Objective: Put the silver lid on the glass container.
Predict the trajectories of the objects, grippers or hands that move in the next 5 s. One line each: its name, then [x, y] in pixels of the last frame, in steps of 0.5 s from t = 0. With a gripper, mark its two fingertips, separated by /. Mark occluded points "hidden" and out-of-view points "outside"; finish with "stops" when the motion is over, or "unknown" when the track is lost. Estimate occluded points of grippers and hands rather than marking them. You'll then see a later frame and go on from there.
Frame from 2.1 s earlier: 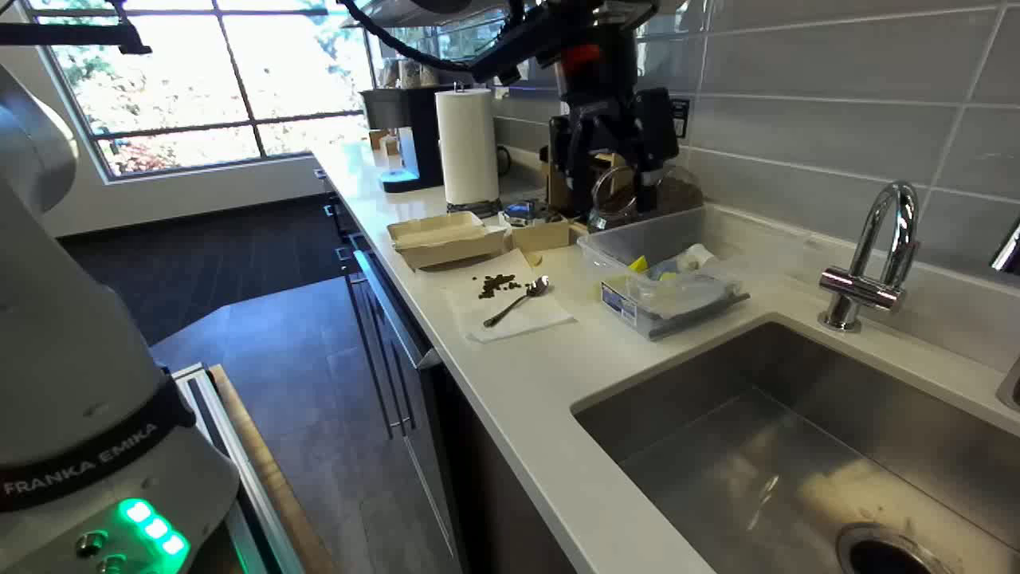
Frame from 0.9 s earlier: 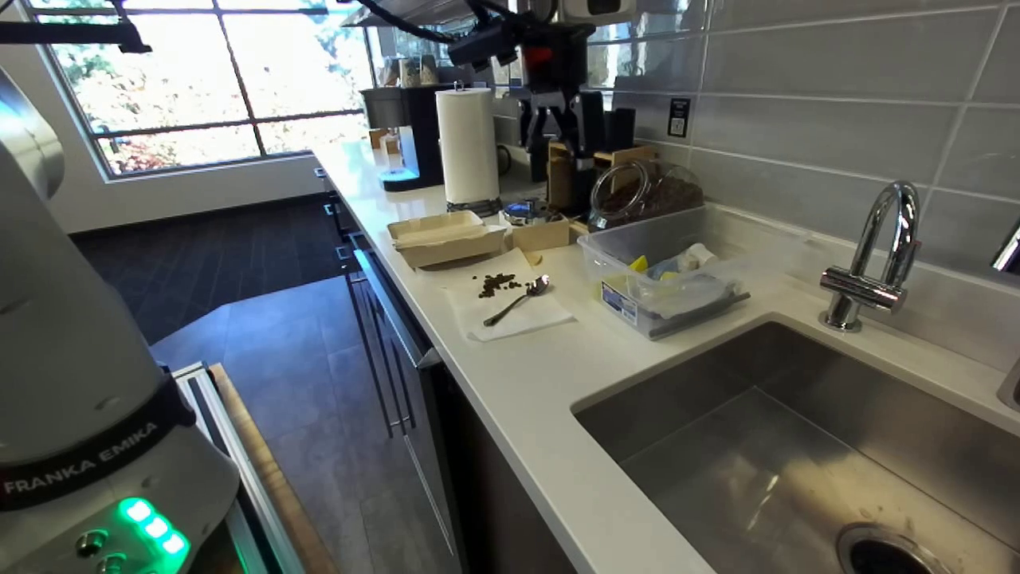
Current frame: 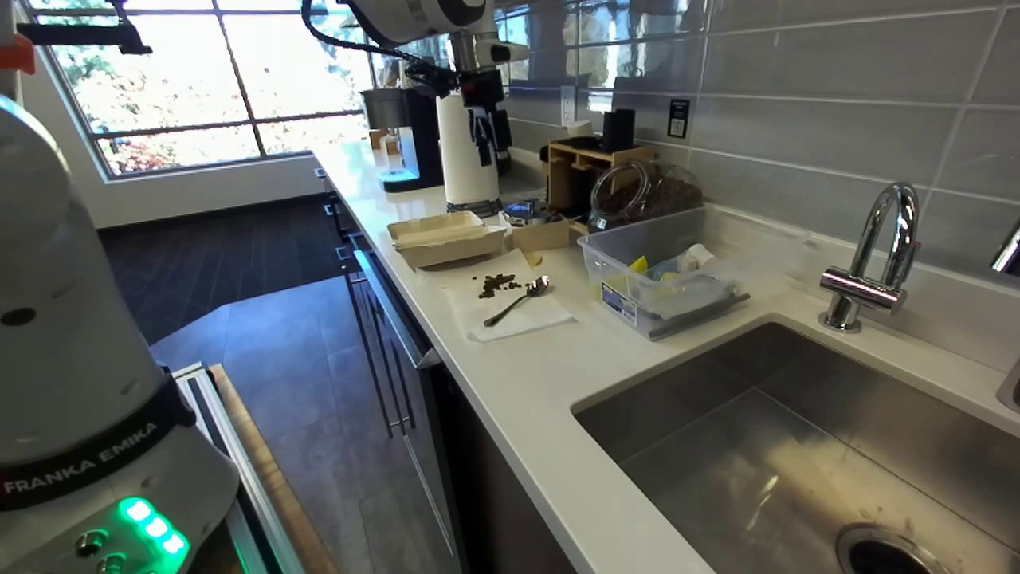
silver lid: [523, 210] [523, 210] [523, 210] [523, 210] [523, 210] [523, 210] [523, 210] [523, 210] [523, 207] [523, 200] [542, 164]
gripper: [504, 171]/[488, 166] [501, 176]/[487, 171] [498, 177]/[485, 169] [509, 188]/[495, 178] [523, 196]/[507, 185] [533, 202]/[518, 191] [537, 207]/[524, 197] [539, 207]/[529, 199] [540, 208]/[530, 201] [536, 200]/[528, 194] [554, 156]/[544, 152]

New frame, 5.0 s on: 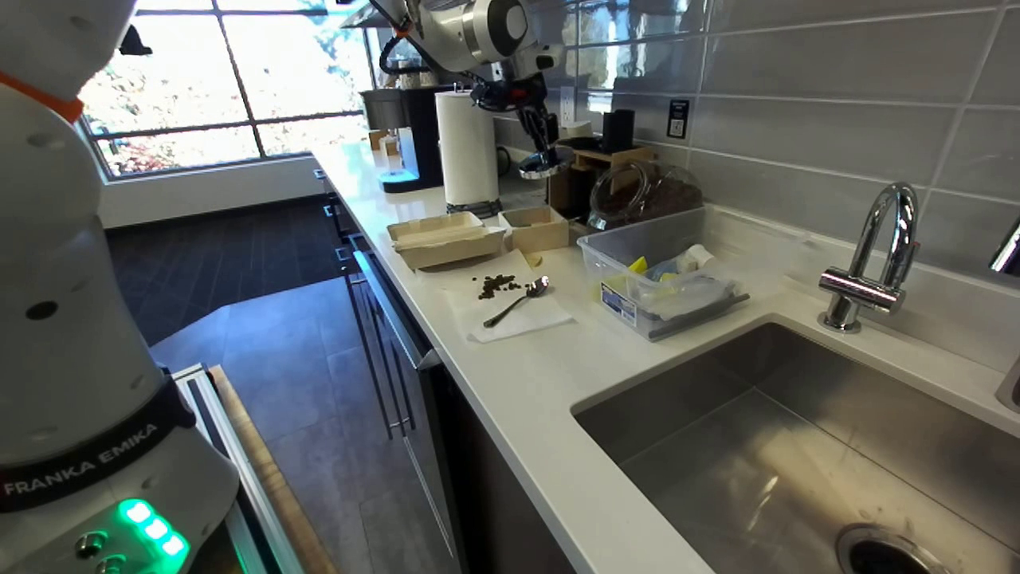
silver lid: [542, 164] [562, 149] [580, 153] [582, 156] [595, 165] [614, 179] [614, 183] stops
gripper: [554, 156]/[544, 152] [568, 143]/[557, 138] [587, 147]/[577, 141] [585, 148]/[575, 142] [600, 157]/[589, 150] [617, 169]/[606, 161] [617, 177]/[605, 170] [617, 181]/[605, 173] stops

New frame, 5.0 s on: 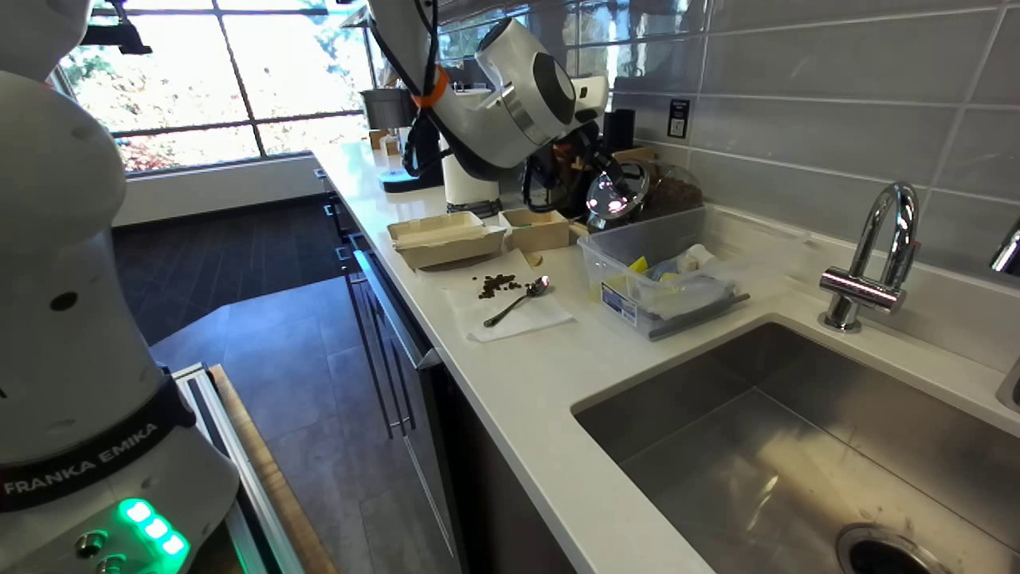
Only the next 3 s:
gripper: [620, 185]/[608, 177] [620, 186]/[608, 178] [620, 187]/[608, 179] [623, 188]/[608, 178] [631, 191]/[606, 173] [636, 181]/[611, 164] [627, 163]/[601, 150]

